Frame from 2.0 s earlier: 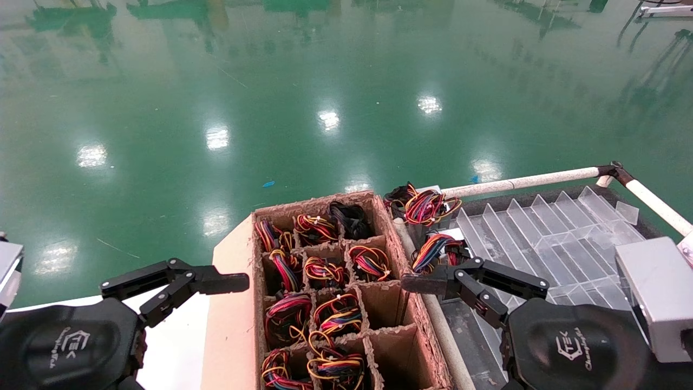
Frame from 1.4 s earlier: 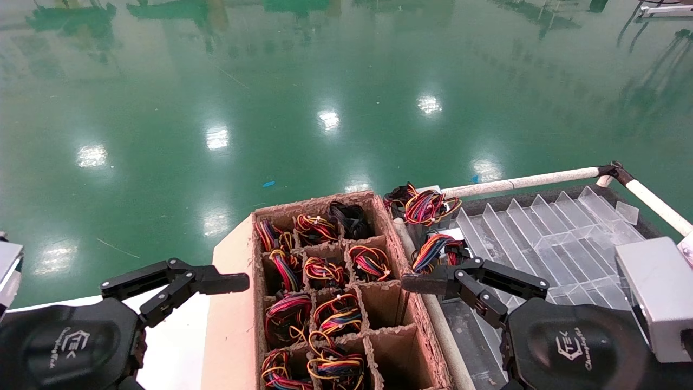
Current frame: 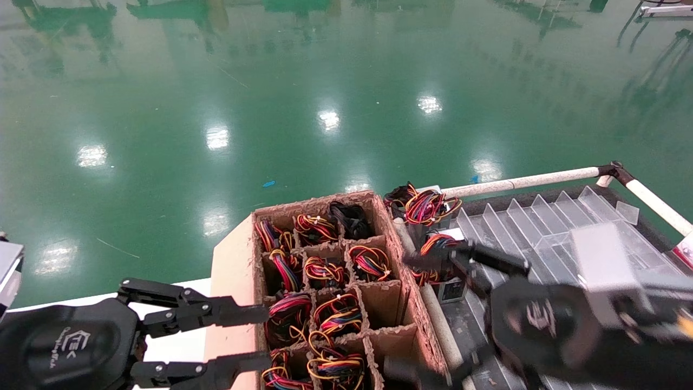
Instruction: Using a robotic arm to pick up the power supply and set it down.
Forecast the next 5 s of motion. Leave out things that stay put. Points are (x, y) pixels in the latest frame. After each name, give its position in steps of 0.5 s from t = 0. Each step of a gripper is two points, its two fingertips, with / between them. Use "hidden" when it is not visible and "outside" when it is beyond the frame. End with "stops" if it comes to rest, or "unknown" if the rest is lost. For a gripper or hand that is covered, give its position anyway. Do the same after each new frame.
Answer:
grey power supply with coloured cables: (369, 277) (369, 277) (369, 277) (369, 277) (369, 277) (369, 277) (365, 268) (370, 211) (440, 149) (469, 191) (498, 232)
robot's left gripper: (265, 362)/(264, 308) (268, 340)/(268, 326) (269, 336)/(268, 330) (269, 336)/(268, 330) (269, 336)/(268, 330) (268, 338)/(268, 328) (266, 357)/(265, 312) (255, 388)/(256, 291) outside/(248, 282) stops
robot's right gripper: (400, 352)/(408, 275) (386, 304)/(396, 250) (376, 287)/(382, 242) (369, 276)/(375, 240) (370, 272)/(374, 253) (370, 270)/(371, 265) (366, 245)/(367, 242) (386, 171)/(387, 169) (468, 93)/(470, 90) (557, 117)/(559, 114) (564, 180)/(566, 178)

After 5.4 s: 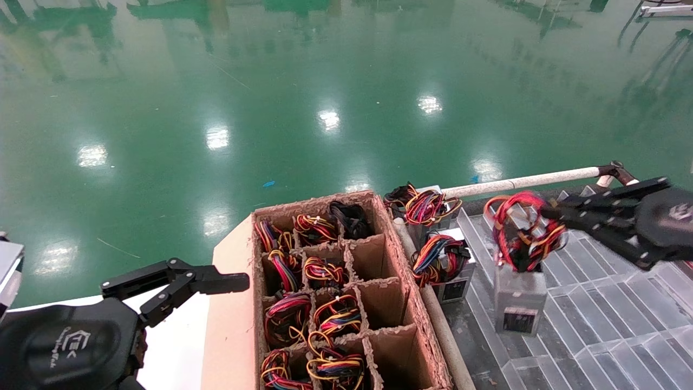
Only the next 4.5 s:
grey power supply with coloured cables: (522, 264) (489, 277) (468, 286) (469, 290) (476, 295) (477, 299) (474, 302) stops
robot's right gripper: (541, 217)/(542, 215) (503, 243)/(504, 240) (480, 248)/(480, 246) (482, 254)/(482, 251) (494, 259)/(494, 257) (498, 262)/(499, 258) (497, 268)/(501, 251) (496, 270)/(504, 235) (488, 257)/(501, 213) (467, 267)/(479, 218)

